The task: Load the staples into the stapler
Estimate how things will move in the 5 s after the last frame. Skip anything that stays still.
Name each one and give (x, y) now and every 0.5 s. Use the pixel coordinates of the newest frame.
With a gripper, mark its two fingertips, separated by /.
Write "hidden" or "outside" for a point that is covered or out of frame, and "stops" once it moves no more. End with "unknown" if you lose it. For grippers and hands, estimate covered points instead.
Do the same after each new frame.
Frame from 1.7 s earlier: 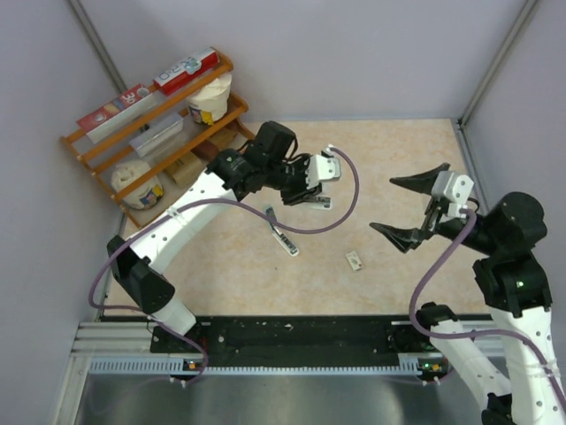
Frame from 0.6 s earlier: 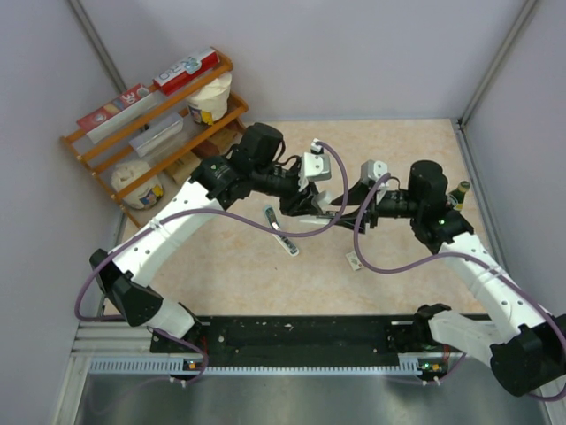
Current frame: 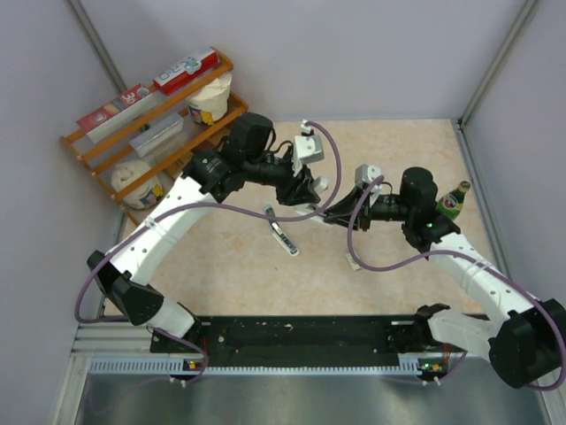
white stapler: (314, 205) (303, 195) (296, 188) (297, 188) (303, 193) (312, 207) (316, 212) stops
robot's left gripper: (316, 187)/(318, 198) (304, 172)/(308, 181) (292, 166)/(296, 174) (292, 166)/(295, 175) (302, 175)/(304, 186) (311, 186)/(312, 196) (316, 192)/(316, 202) stops
robot's right gripper: (324, 218)/(324, 213) (314, 211)/(315, 206) (307, 209)/(308, 205) (311, 219)/(315, 203) (317, 220)/(322, 199) (319, 219)/(323, 198) (314, 216)/(318, 198) (310, 221)/(313, 206) (310, 220)/(312, 209) stops

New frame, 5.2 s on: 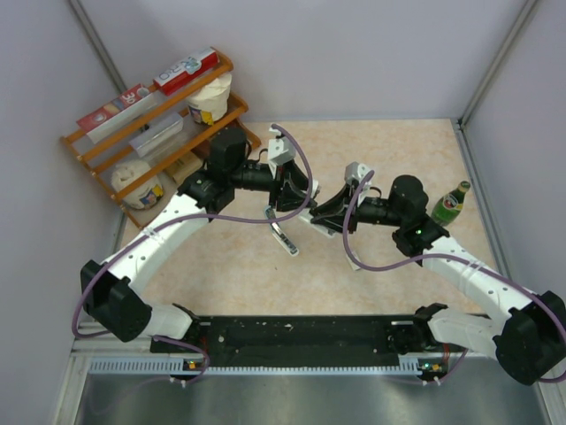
robot's left gripper: (316, 188)/(317, 203) (315, 180)/(317, 210) (279, 156)/(289, 184) (210, 168)/(236, 189) (188, 192)/(218, 210) (189, 198)/(218, 215) (189, 199)/(218, 217) (189, 199)/(218, 217) (189, 199)/(218, 217) (196, 200)/(223, 220) (203, 194)/(228, 215)
robot's right gripper: (310, 218)/(312, 212) (311, 218)/(312, 211) (314, 207)/(316, 201) (316, 207)/(320, 203) (316, 214)/(320, 210) (312, 216)/(317, 213) (310, 221)/(314, 217) (309, 221)/(314, 217) (307, 223)/(316, 216) (310, 220)/(325, 206) (341, 253)/(353, 238)

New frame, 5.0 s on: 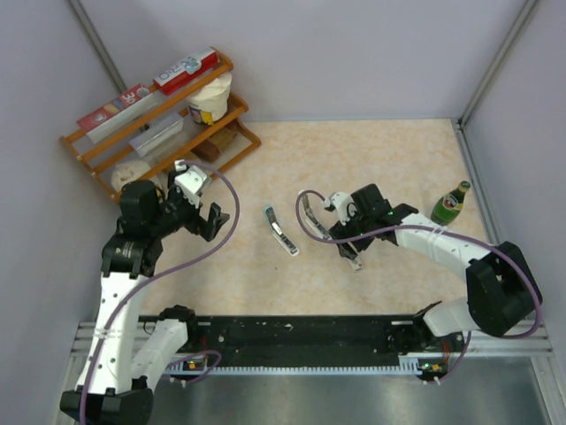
robot's left gripper: (203, 194)/(228, 215) (200, 191)/(226, 212) (203, 191)/(228, 211) (213, 189)/(237, 212) (218, 190)/(242, 213) (255, 180)/(273, 202) (316, 171)/(329, 185) (338, 190)/(350, 203) (344, 195)/(355, 208) (347, 199)/(358, 213) (348, 206)/(359, 220)
robot's right gripper: (341, 254)/(354, 239) (347, 267)/(358, 254) (349, 266)/(355, 258) (346, 269)/(355, 259) (348, 267)/(353, 260) (350, 245)/(355, 238) (357, 224)/(364, 216) (359, 220)/(366, 212) (357, 221)/(364, 213) stops

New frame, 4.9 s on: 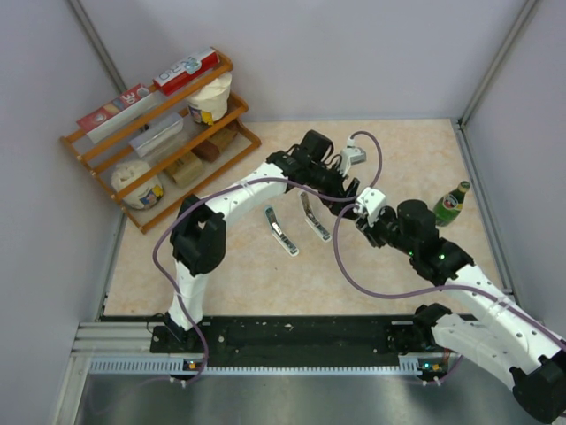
robot's left gripper: (348, 205)/(358, 219) (351, 212)/(359, 224) (357, 220)/(359, 224) (359, 224)/(359, 224) (352, 212)/(352, 212) (351, 207)/(351, 207) (352, 207)/(352, 207) (353, 207)/(353, 207) (353, 207)/(353, 207) (351, 205)/(351, 205) (347, 199)/(347, 199)
robot's right gripper: (358, 224)/(365, 216) (358, 229)/(364, 220) (358, 228)/(364, 219) (356, 228)/(366, 216) (360, 228)/(374, 210) (360, 226)/(374, 207) (365, 224)/(376, 209) (365, 220)/(372, 210) (367, 219)/(372, 212) (372, 221)/(377, 214) (376, 225)/(380, 218)

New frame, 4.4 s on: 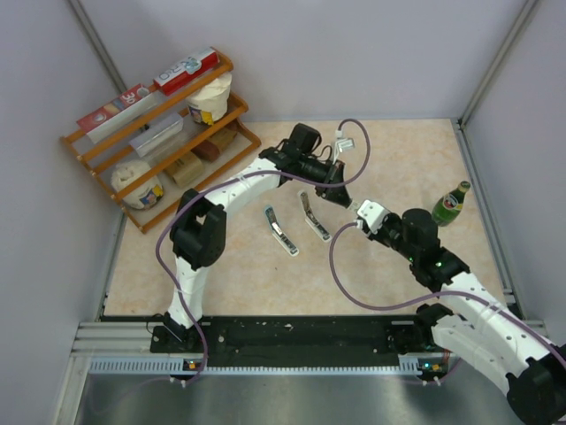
robot's left gripper: (352, 205)/(352, 205) (348, 201)/(348, 201) (349, 193)/(349, 193) (345, 185)/(357, 186) (270, 125)/(284, 130) (215, 180)/(232, 183) (204, 187)/(223, 192) (198, 191)/(218, 198) (197, 197)/(217, 205) stops
robot's right gripper: (371, 220)/(376, 214) (374, 223)/(379, 217) (384, 234)/(389, 228) (382, 236)/(386, 230) (374, 249)/(377, 243) (369, 246)/(371, 238) (368, 248)/(370, 230) (370, 241)/(375, 224) (357, 245)/(360, 233) (357, 246)/(359, 235) (358, 252)/(361, 239)

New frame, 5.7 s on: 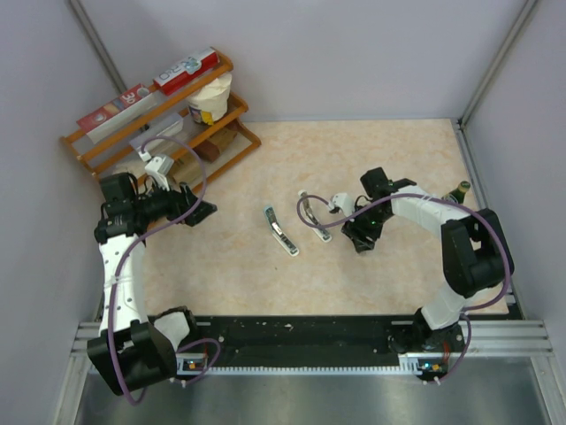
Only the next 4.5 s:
small inner tray of staples: (363, 251) (363, 251) (363, 251) (363, 251) (363, 251) (364, 250) (365, 249) (366, 248) (367, 245) (370, 240)
robot's right gripper: (358, 251)/(362, 237) (358, 251)/(362, 238) (358, 251)/(362, 239) (359, 251)/(362, 241) (361, 251)/(364, 242) (362, 246)/(364, 240) (363, 247)/(366, 239) (365, 247)/(367, 240) (365, 242)/(367, 236) (372, 233)/(374, 228)

